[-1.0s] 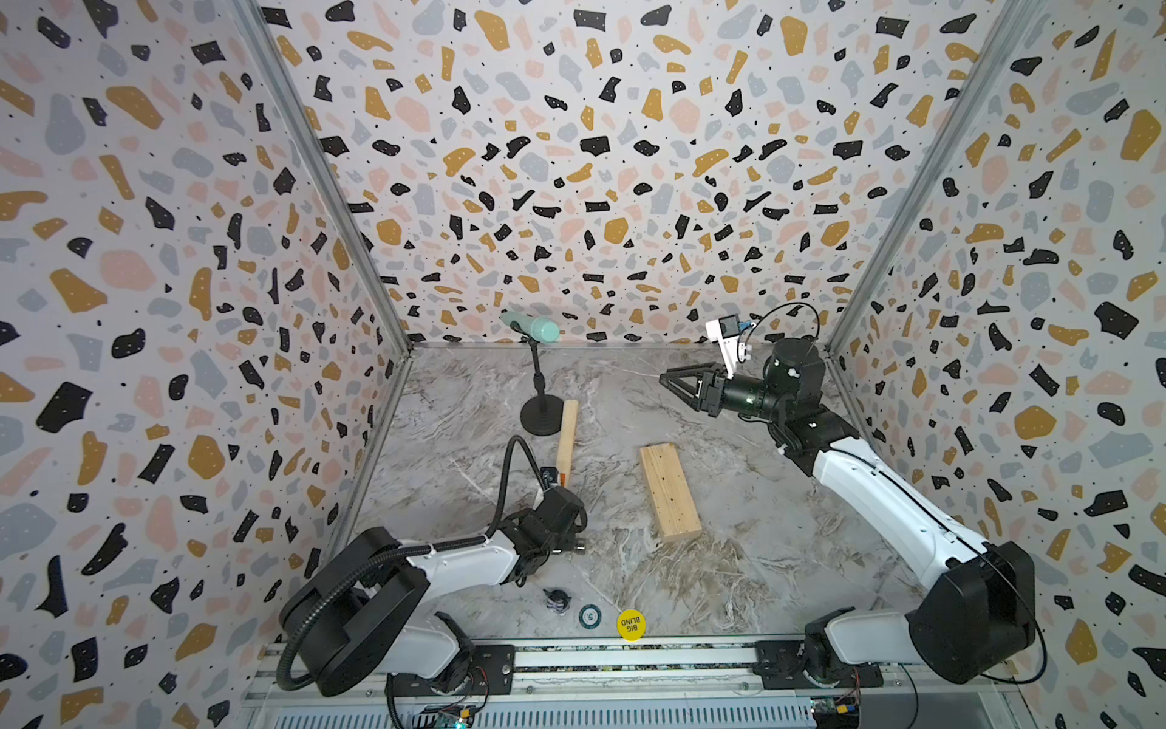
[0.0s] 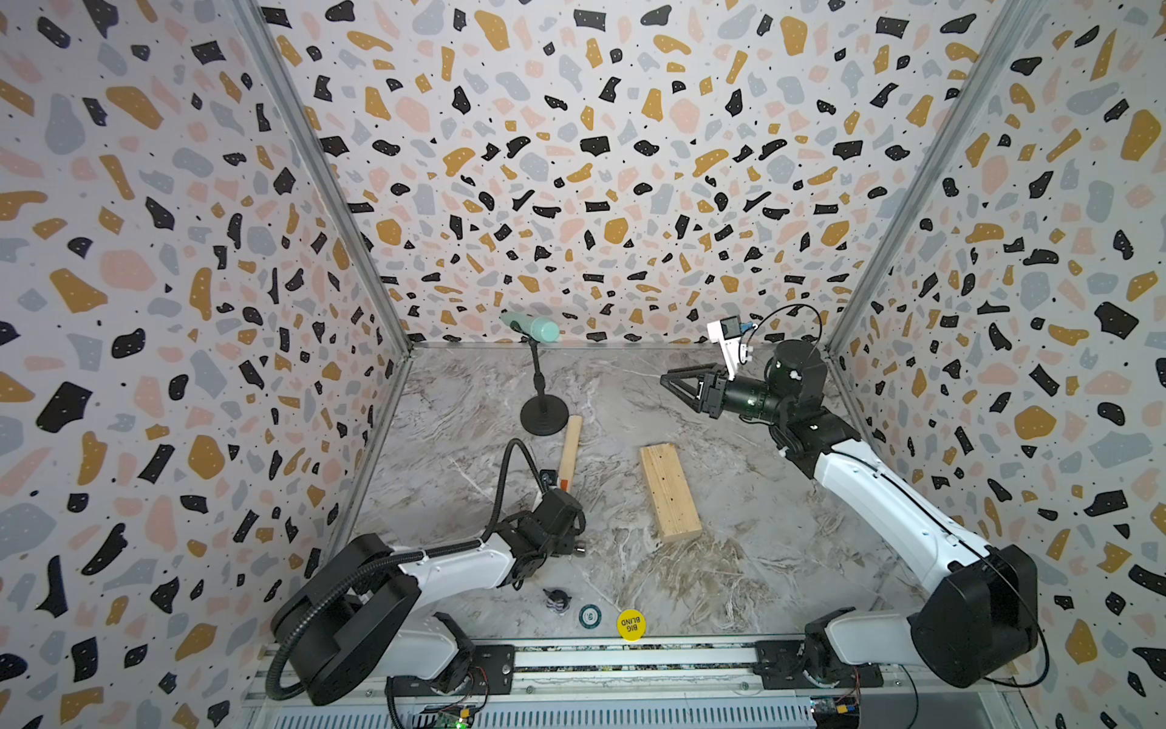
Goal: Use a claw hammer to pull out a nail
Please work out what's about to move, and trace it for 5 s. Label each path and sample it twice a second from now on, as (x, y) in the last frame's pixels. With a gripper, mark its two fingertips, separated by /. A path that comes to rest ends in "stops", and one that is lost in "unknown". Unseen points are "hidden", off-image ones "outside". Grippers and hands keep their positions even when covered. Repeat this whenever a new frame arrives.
robot's left gripper: (550, 527)/(564, 527) (543, 534)/(560, 535) (547, 494)/(579, 495) (531, 460)/(578, 454) (493, 445)/(539, 430) (461, 455)/(507, 436) (455, 456)/(502, 440) (442, 453)/(490, 439) (432, 464)/(480, 451) stops
robot's right gripper: (661, 379)/(668, 375) (661, 380)/(668, 375) (677, 377)/(688, 371) (707, 387)/(728, 385) (725, 407)/(752, 410) (740, 428)/(770, 435) (744, 431)/(777, 438) (746, 432)/(787, 433) (749, 438)/(792, 436) (754, 443)/(798, 441) (754, 452)/(797, 449)

